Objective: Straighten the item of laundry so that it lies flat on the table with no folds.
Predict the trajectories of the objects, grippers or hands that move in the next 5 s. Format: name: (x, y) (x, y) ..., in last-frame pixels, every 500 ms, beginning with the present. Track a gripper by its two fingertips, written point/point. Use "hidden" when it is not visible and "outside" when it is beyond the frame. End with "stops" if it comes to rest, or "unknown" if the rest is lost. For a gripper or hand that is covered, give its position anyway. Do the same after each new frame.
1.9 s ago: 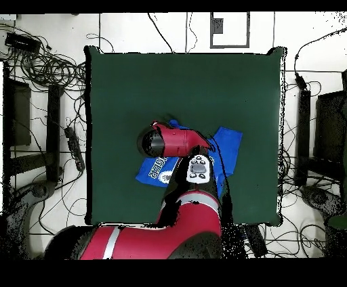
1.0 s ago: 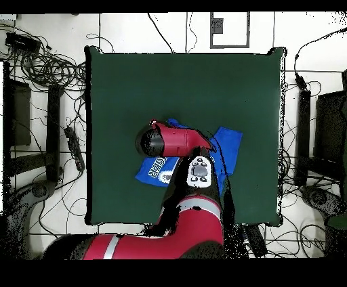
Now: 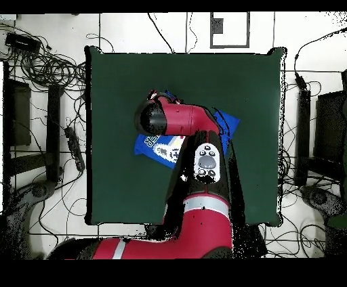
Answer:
blue printed T-shirt: (185, 138) (181, 125) (181, 124) (179, 117) (178, 113) stops
gripper: (171, 95)/(171, 95) (163, 85)/(163, 85) (162, 82)/(162, 82) (161, 71)/(161, 71) (148, 53)/(159, 57) (148, 46)/(159, 50) (165, 50)/(176, 54) (185, 53)/(197, 58) (195, 66)/(206, 71) (204, 83)/(215, 88) (205, 93)/(215, 97)

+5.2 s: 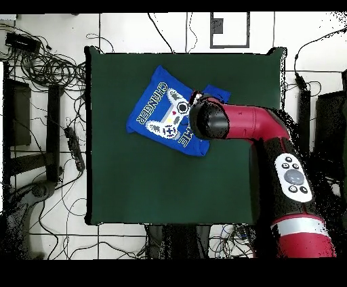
gripper: (202, 95)/(213, 100) (192, 100)/(203, 104) (188, 104)/(199, 108) (181, 106)/(192, 110) (179, 103)/(189, 106) (176, 105)/(186, 108) (175, 110)/(185, 113) (173, 116)/(184, 119) (171, 123)/(181, 125) (179, 127)/(189, 131) (192, 128)/(202, 132)

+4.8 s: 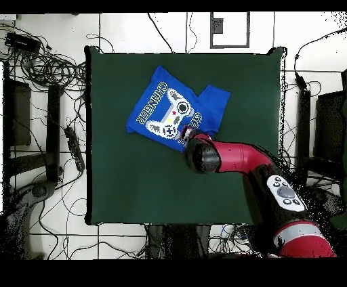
gripper: (190, 128)/(199, 132) (192, 128)/(202, 132) (188, 133)/(198, 136) (189, 138)/(198, 141) (187, 143)/(196, 146) (187, 142)/(197, 146) (195, 145)/(195, 145) (195, 145)/(195, 145) (193, 140)/(193, 140) (194, 130)/(194, 130) (195, 127)/(195, 127)

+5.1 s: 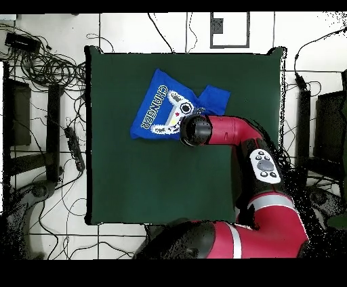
blue printed T-shirt: (178, 108) (177, 106) (176, 104) (176, 103) (176, 103) (176, 103) (176, 102) stops
gripper: (195, 127)/(195, 127) (193, 120)/(193, 120) (193, 112)/(193, 112) (193, 110)/(194, 110) (190, 106)/(200, 110) (190, 104)/(200, 108) (189, 88)/(198, 93) (187, 82)/(196, 86) (182, 80)/(191, 84) (184, 70)/(194, 75) (191, 55)/(203, 60)

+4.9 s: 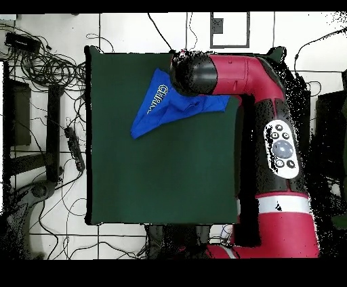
gripper: (190, 57)/(201, 62) (200, 46)/(213, 52) (198, 54)/(211, 59) (194, 70)/(206, 75) (194, 79)/(205, 83) (191, 86)/(202, 90) (186, 95)/(196, 99) (183, 100)/(193, 104) (183, 101)/(193, 104) (188, 103)/(188, 103) (188, 101)/(189, 101)

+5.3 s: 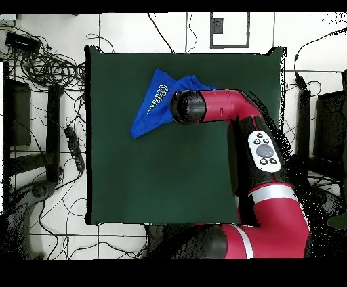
blue printed T-shirt: (175, 100) (175, 100) (175, 100) (175, 100) (175, 100) (175, 100) (175, 100) (176, 99) (181, 101) (184, 104) (184, 106)
gripper: (184, 99)/(192, 102) (182, 98)/(193, 101) (181, 100)/(191, 103) (183, 105)/(184, 106) (183, 105)/(183, 105) (183, 105)/(183, 105) (188, 98)/(188, 98) (196, 94)/(196, 94) (205, 115)/(205, 115) (210, 135)/(210, 135) (207, 140)/(207, 140)

